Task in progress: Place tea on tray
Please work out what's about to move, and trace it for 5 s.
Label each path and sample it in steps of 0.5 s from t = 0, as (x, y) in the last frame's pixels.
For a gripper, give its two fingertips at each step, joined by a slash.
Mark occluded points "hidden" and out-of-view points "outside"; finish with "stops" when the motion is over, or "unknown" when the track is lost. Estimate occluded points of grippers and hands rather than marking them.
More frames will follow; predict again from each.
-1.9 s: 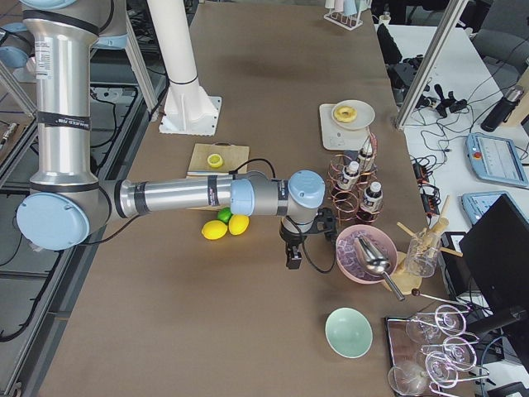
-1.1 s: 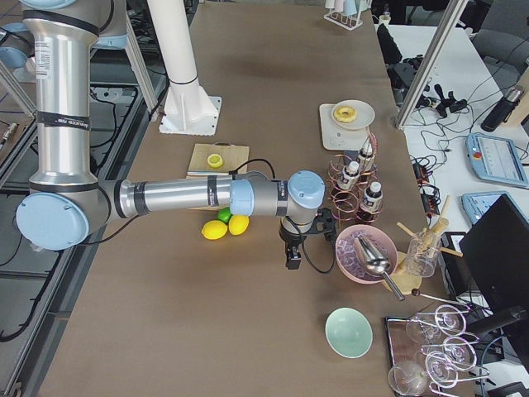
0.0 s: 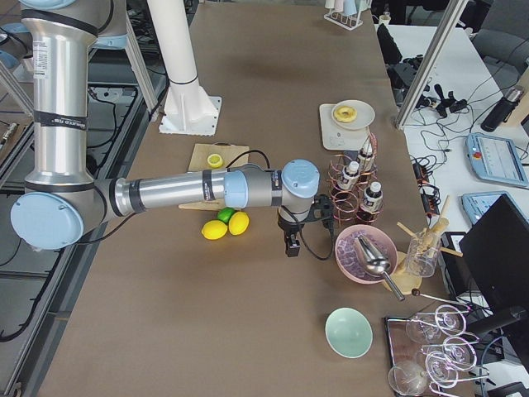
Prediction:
tea bottle with white cap: (346, 181) (346, 181) (346, 181) (346, 181) (346, 181) (346, 181) (346, 181) (346, 181) (346, 181) (346, 180) (349, 169)
robot's left gripper: outside outside outside outside outside/(302, 2) stops
robot's right gripper: (284, 225)/(289, 252) (288, 216)/(295, 243) (299, 199)/(309, 224) (314, 173)/(323, 196) (324, 151)/(330, 172) (335, 158)/(341, 176) (340, 157)/(345, 173) (348, 161)/(353, 174) (350, 161)/(355, 173) (352, 163)/(355, 169) (361, 154)/(363, 161)

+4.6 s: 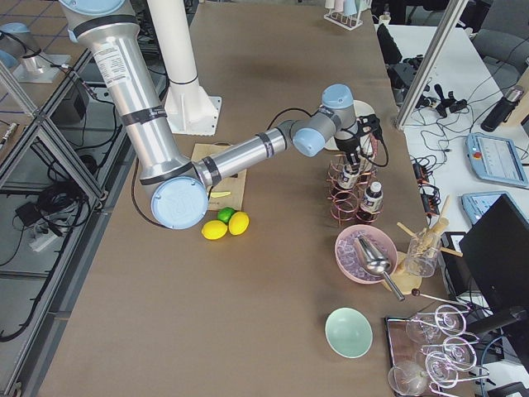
tea bottle with white cap: (346, 180) (350, 165) (353, 149) (340, 131) (318, 112) (298, 97) (288, 99) (284, 100) (282, 100) stops
robot's right gripper: (354, 161)/(356, 168) (362, 150)/(365, 158) (364, 127)/(366, 135) (359, 99)/(360, 107) (329, 79)/(329, 85) (300, 79)/(300, 84) (290, 81)/(289, 86) (286, 80)/(285, 85) (284, 82)/(283, 86) stops

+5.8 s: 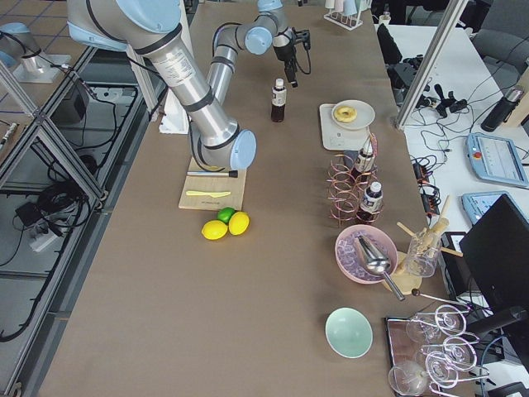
tea bottle with white cap: (279, 101) hidden hidden hidden hidden (279, 101) (279, 101) (279, 101) (279, 100) (291, 101) (315, 105)
robot's left gripper: (306, 6)/(301, 9) (306, 28)/(303, 32) (297, 42)/(296, 50) (279, 64)/(278, 74) (277, 72)/(276, 82) (282, 77)/(282, 87) (283, 80)/(283, 89) (282, 81)/(281, 89) (281, 82)/(281, 89) (283, 79)/(283, 82) (306, 74)/(306, 78)
robot's right gripper: (295, 74)/(295, 88) (299, 99)/(302, 113) (300, 127)/(305, 143) (301, 153)/(307, 172) (300, 171)/(307, 191) stops

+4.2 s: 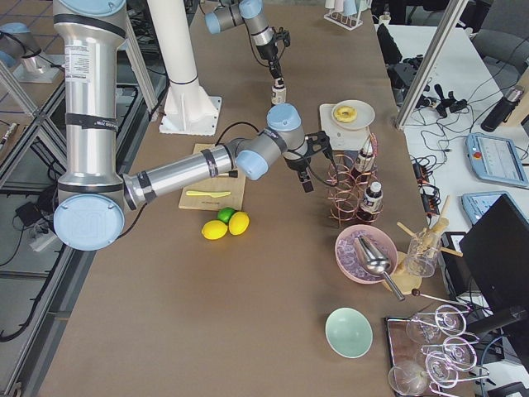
tea bottle with white cap: (279, 98) (302, 103) (326, 108) (349, 112) (355, 117) (353, 120) (351, 123) stops
robot's left gripper: (281, 83)/(281, 86) (291, 75)/(291, 78) (321, 76)/(322, 80) (352, 90)/(354, 95) (359, 98)/(361, 102) (353, 104)/(355, 109) (353, 105)/(355, 110) (353, 100)/(357, 110) (354, 89)/(358, 100) (334, 68)/(335, 78) (317, 43)/(314, 53)
robot's right gripper: (302, 169)/(309, 190) (303, 169)/(310, 190) (303, 171)/(309, 192) (302, 174)/(308, 195) (302, 175)/(309, 196) (303, 175)/(309, 197) (303, 177)/(310, 198) (303, 177)/(310, 198) (303, 179)/(309, 201) (303, 198)/(307, 222) (288, 232)/(293, 258)

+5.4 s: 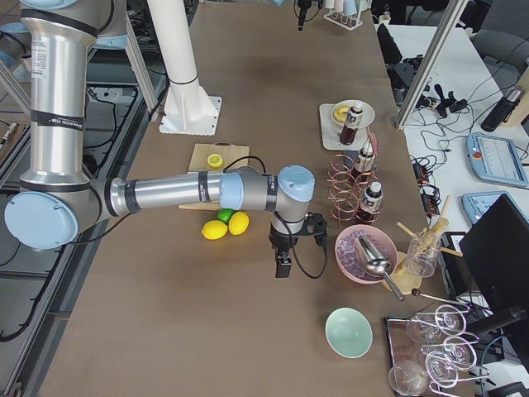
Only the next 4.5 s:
robot's left gripper: (304, 25)/(301, 35) (295, 5)/(292, 13) outside/(286, 5) stops

